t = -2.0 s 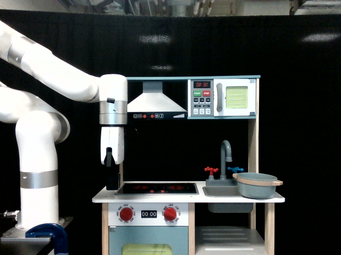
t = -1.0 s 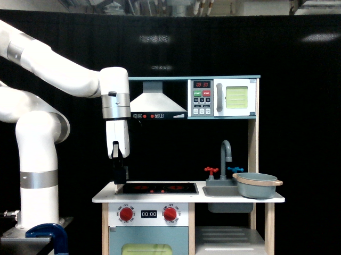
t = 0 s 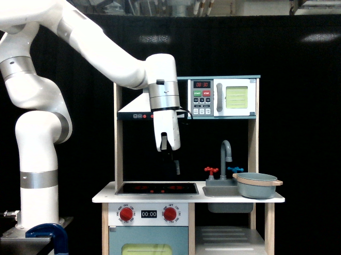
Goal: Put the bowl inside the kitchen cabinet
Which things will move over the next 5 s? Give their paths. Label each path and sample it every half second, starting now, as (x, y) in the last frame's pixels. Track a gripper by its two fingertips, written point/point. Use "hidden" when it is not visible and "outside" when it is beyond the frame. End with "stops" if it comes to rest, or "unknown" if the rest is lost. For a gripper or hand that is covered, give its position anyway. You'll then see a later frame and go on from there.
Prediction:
gripper: (176, 169)/(170, 174) (213, 164)/(207, 170) (235, 159)/(230, 168) (246, 157)/(243, 171) (254, 157)/(247, 175) (252, 163)/(250, 180) (251, 168)/(251, 185) (252, 170)/(251, 188) (252, 173)/(251, 190) (253, 184)/(253, 188) (253, 187)/(253, 187)

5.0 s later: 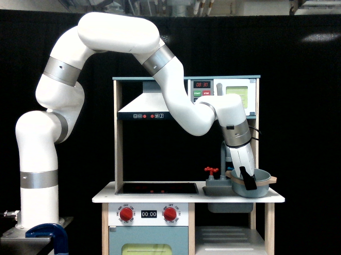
grey-blue pot with tan handles: (251, 183) (241, 190) (231, 198) (221, 206) (227, 230) (231, 237) stops
gripper: (253, 187)/(253, 187) (249, 182)/(249, 182) (236, 190)/(236, 190) (222, 214)/(222, 214) (227, 236)/(227, 236) (231, 247)/(231, 247) (234, 246)/(234, 246) (235, 242)/(235, 242) (234, 230)/(233, 247) (233, 227)/(230, 248) (231, 225)/(229, 246)

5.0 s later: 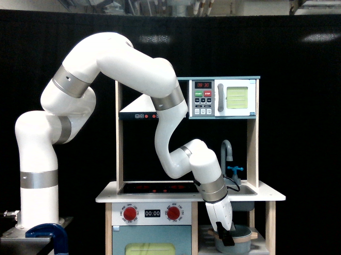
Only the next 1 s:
gripper: (231, 225)/(229, 246) (224, 213)/(222, 234) (195, 200)/(189, 223)

